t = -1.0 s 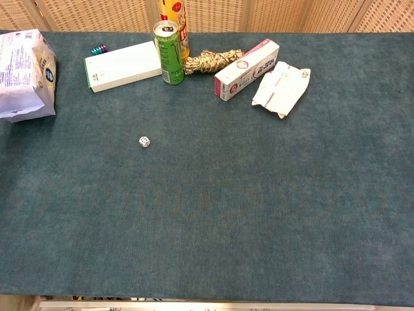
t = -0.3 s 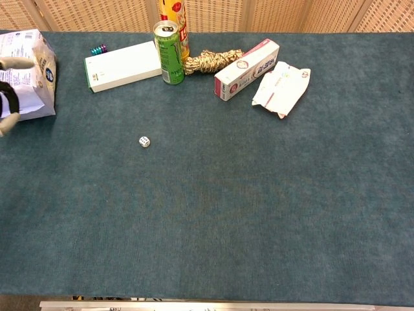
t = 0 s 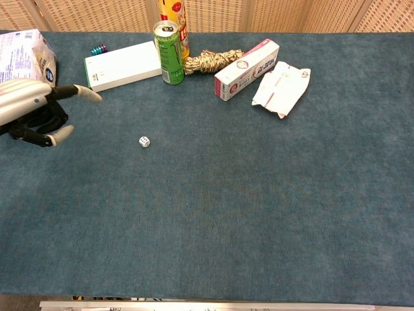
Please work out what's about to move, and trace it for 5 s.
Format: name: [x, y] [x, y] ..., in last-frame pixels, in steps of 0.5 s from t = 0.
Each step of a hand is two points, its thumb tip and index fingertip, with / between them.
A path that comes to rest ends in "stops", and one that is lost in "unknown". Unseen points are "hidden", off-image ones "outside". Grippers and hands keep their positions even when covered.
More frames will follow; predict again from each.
small white die: [144, 141] [144, 141] [144, 141] hidden hidden [132, 132] [132, 132] [132, 129] [131, 124] stops
five-fingered robot hand: [72, 128]/[100, 99] [120, 147]/[149, 141] [134, 154]/[160, 147] [127, 152]/[152, 146] [115, 147]/[138, 141] [105, 138]/[129, 132] [109, 146]/[133, 139] [110, 139]/[133, 133] [100, 125]/[121, 113] [74, 107]/[92, 77] outside

